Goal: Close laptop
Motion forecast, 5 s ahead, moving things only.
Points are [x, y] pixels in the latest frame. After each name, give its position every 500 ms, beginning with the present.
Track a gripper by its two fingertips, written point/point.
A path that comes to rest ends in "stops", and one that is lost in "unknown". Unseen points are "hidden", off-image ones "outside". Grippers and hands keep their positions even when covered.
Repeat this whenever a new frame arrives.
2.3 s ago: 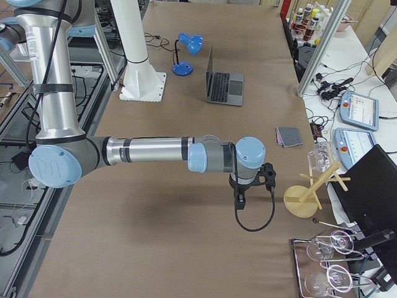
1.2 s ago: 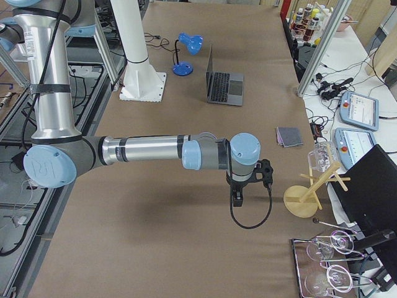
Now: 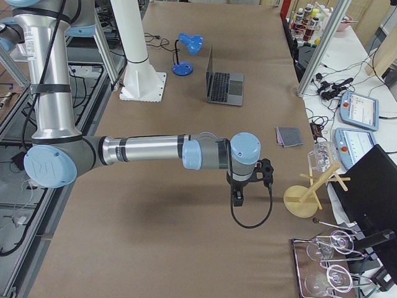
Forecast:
robot's left gripper: outside/[227, 1] outside/[227, 1] outside/[227, 1] outside/[227, 1] outside/[228, 1] outside/[235, 5] [238, 14]/[238, 17] [231, 26]/[231, 26] [215, 35]/[215, 35] [209, 40]/[209, 40] [206, 43]/[206, 43]
robot's right gripper: [234, 178]/[236, 201] [234, 178]/[236, 201] [234, 178]/[236, 200] [234, 178]/[236, 200] [236, 176]/[238, 199] [243, 155]/[245, 176] [234, 123]/[234, 136] [215, 108]/[215, 108] [197, 93]/[197, 93] [189, 84]/[189, 84] [185, 79]/[185, 79]

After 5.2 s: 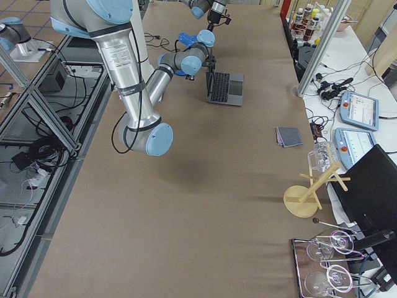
robot's left gripper: [204, 44]/[204, 44] [202, 47]/[202, 47] [202, 49]/[202, 49] [203, 52]/[203, 52] [212, 53]/[212, 53] [225, 52]/[225, 52] [232, 59]/[232, 59] [233, 67]/[233, 67] [234, 75]/[234, 75] [235, 75]/[235, 75] [241, 62]/[241, 64]
robot's right gripper: [187, 78]/[187, 78] [195, 76]/[195, 76] [200, 75]/[200, 75] [202, 74]/[202, 74] [206, 75]/[206, 75] [217, 77]/[217, 77] [229, 81]/[229, 81] [234, 86]/[234, 86] [236, 93]/[236, 93] [239, 90]/[239, 90] [247, 84]/[247, 85]

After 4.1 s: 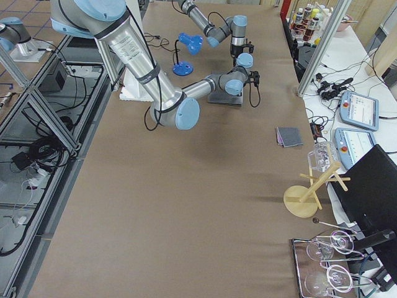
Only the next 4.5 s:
robot's left gripper: [234, 75]/[234, 75] [236, 74]/[236, 74] [243, 58]/[243, 60] [245, 34]/[247, 37] [236, 17]/[237, 21] [227, 1]/[225, 7] outside/[219, 3] outside/[219, 1] stops
robot's right gripper: [236, 93]/[236, 93] [240, 89]/[240, 89] [248, 85]/[248, 86] [260, 103]/[260, 116] [259, 146]/[264, 162] [245, 173]/[253, 191] [227, 179]/[231, 199] [225, 179]/[229, 200] [226, 178]/[230, 199] [227, 175]/[231, 196]

